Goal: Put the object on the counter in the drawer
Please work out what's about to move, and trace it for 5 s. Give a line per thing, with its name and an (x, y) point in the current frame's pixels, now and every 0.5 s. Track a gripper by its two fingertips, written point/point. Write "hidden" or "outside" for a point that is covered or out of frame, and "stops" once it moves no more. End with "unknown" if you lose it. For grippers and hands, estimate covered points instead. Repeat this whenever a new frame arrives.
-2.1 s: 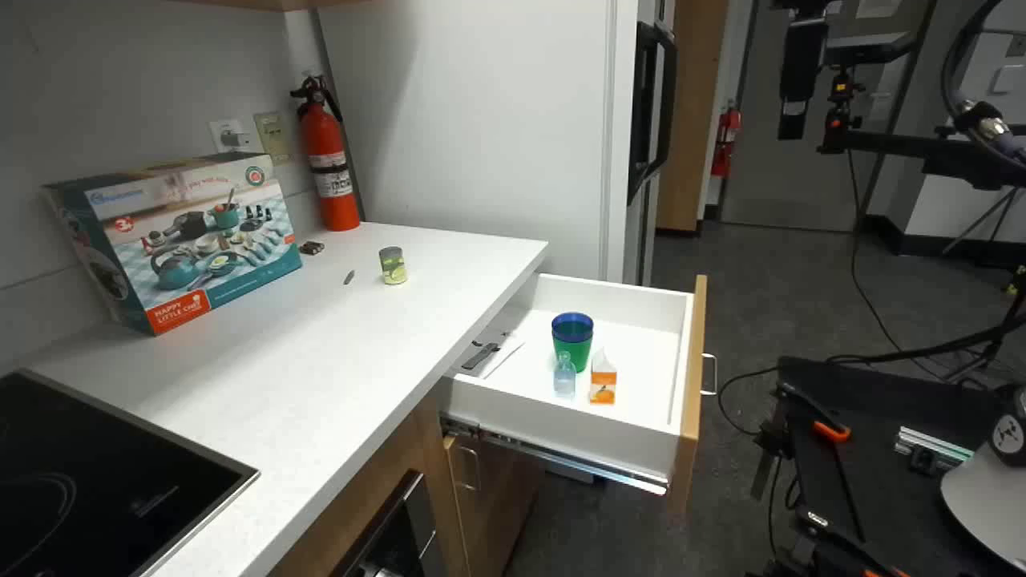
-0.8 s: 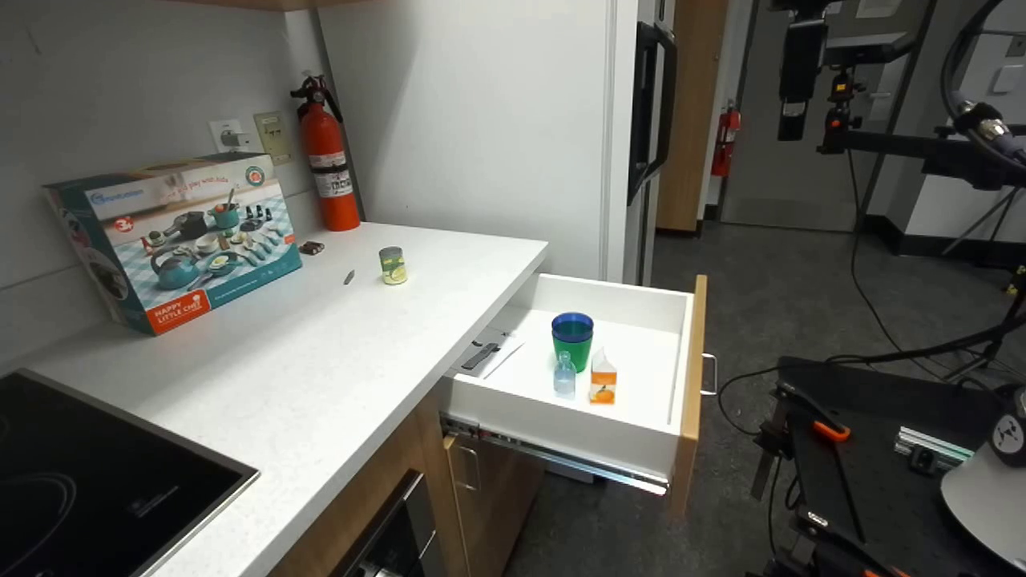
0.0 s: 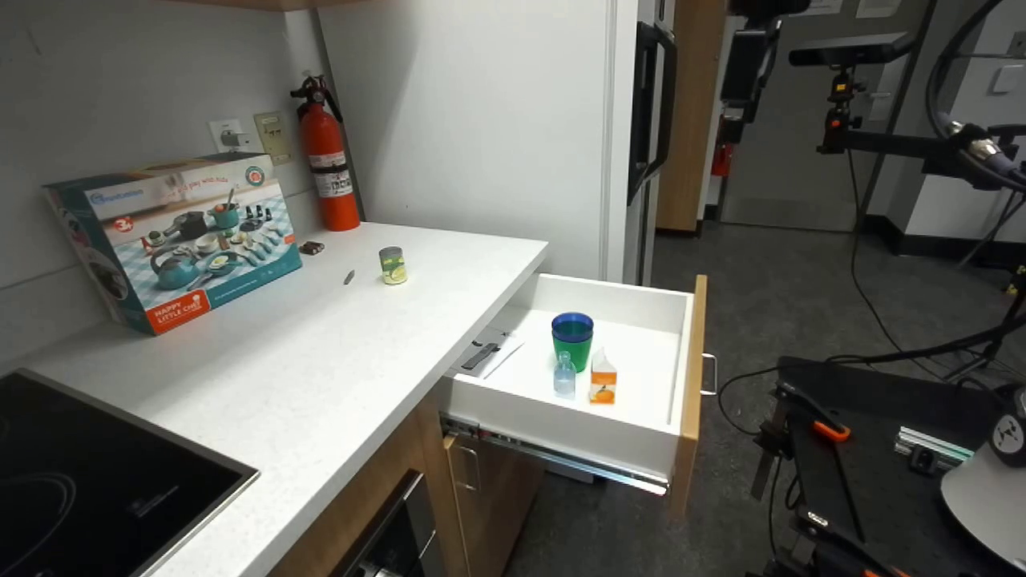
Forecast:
gripper: (742, 122)/(728, 141) (677, 153)/(651, 172) (625, 170)/(592, 189) (617, 167)/(583, 186) (613, 167)/(580, 185) (575, 185)/(542, 203) (520, 197)/(485, 216) (481, 203)/(445, 222) (478, 202)/(442, 221) (477, 203)/(442, 222) (465, 222)/(431, 242)

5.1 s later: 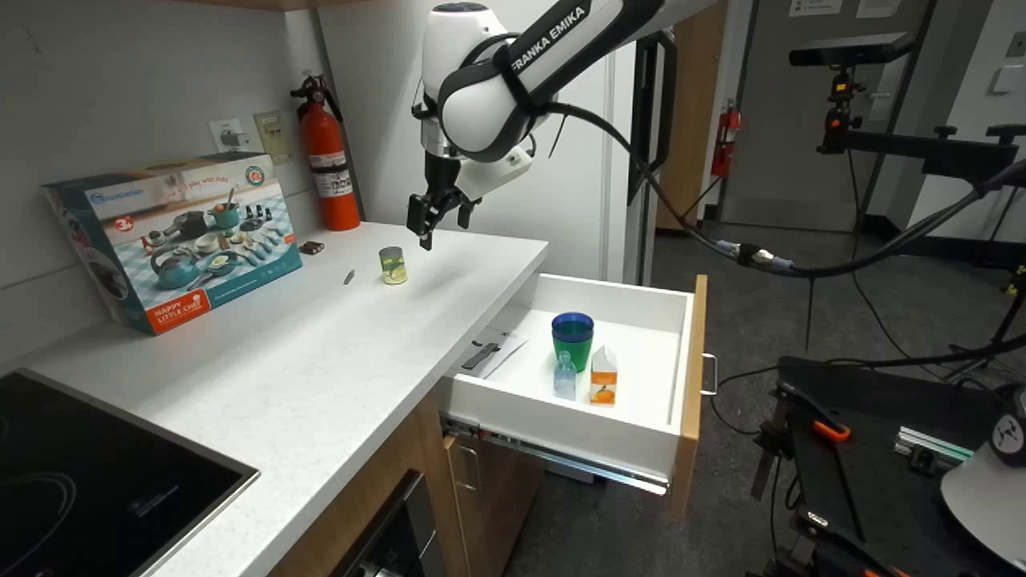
small green can: (393, 266) (393, 266) (393, 266) (393, 266) (393, 263) (390, 251) (387, 237) (382, 226) (384, 228) (394, 232) (419, 230)
gripper: (462, 225)/(427, 244) (431, 232)/(397, 252) (418, 239)/(384, 261) (410, 237)/(378, 259) (399, 247)/(381, 258) (404, 234)/(386, 245) (393, 218)/(373, 229) (388, 208)/(368, 218) (390, 210)/(370, 221) (399, 217)/(380, 228) (424, 211)/(404, 221)

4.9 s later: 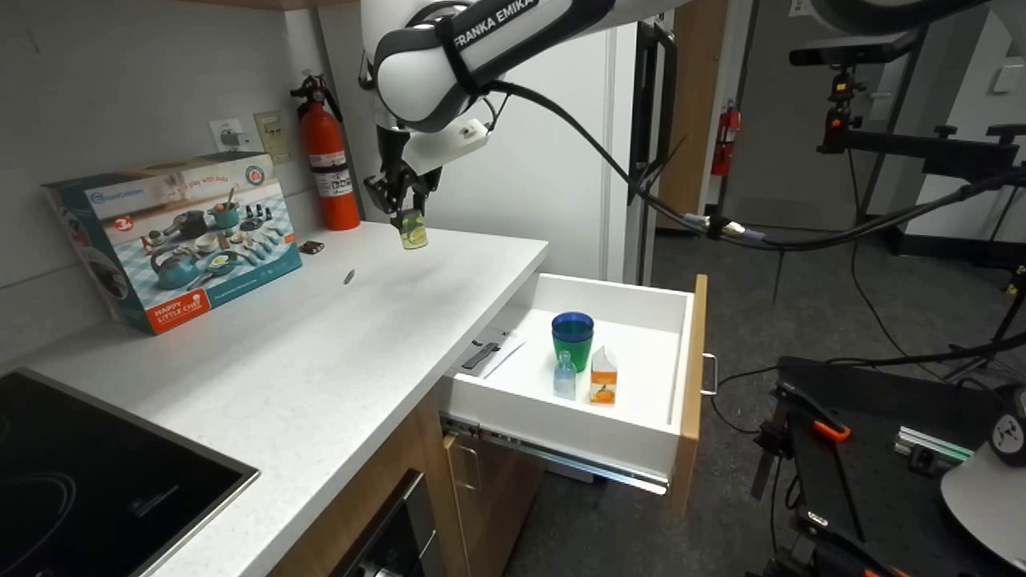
small green can: (412, 229) (467, 237) (531, 247) (548, 257) (548, 260) (564, 271) (579, 283) (593, 293) (603, 297) (608, 300) (608, 304)
gripper: (419, 213)/(399, 223) (469, 219)/(450, 229) (536, 233)/(516, 243) (555, 241)/(535, 251) (554, 243)/(535, 253) (560, 243)/(542, 255) (580, 267)/(562, 278) (602, 275)/(584, 287) (613, 282)/(595, 294) stops

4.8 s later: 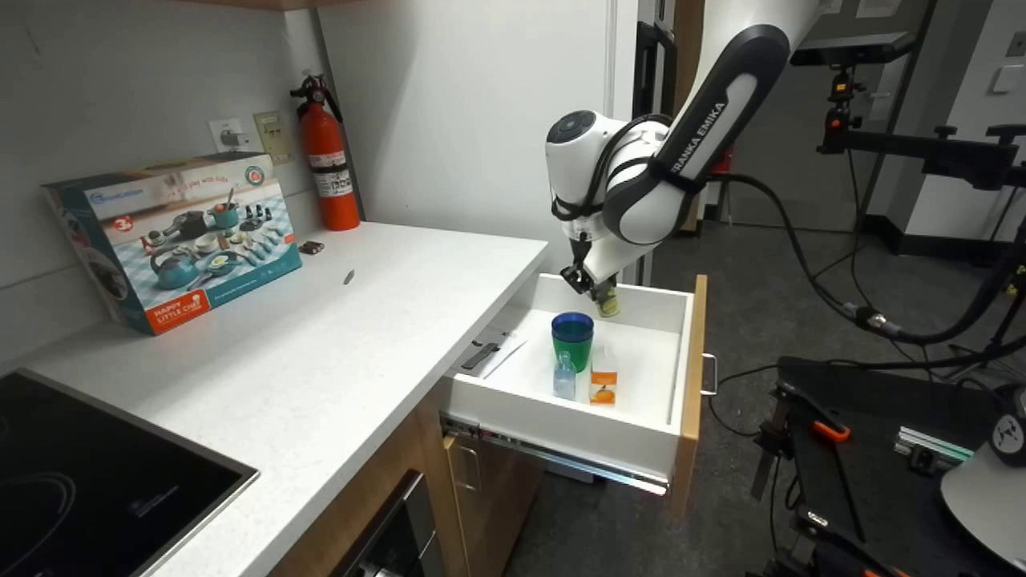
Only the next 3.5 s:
small green can: (606, 300) (612, 310) (618, 318) (624, 324) (640, 346) (633, 361) (627, 373) (625, 378)
gripper: (610, 283)/(592, 294) (616, 294)/(597, 305) (622, 300)/(604, 312) (627, 301)/(605, 316) (634, 296)/(599, 319) (628, 285)/(594, 310) (611, 252)/(581, 281) (573, 214)/(551, 247)

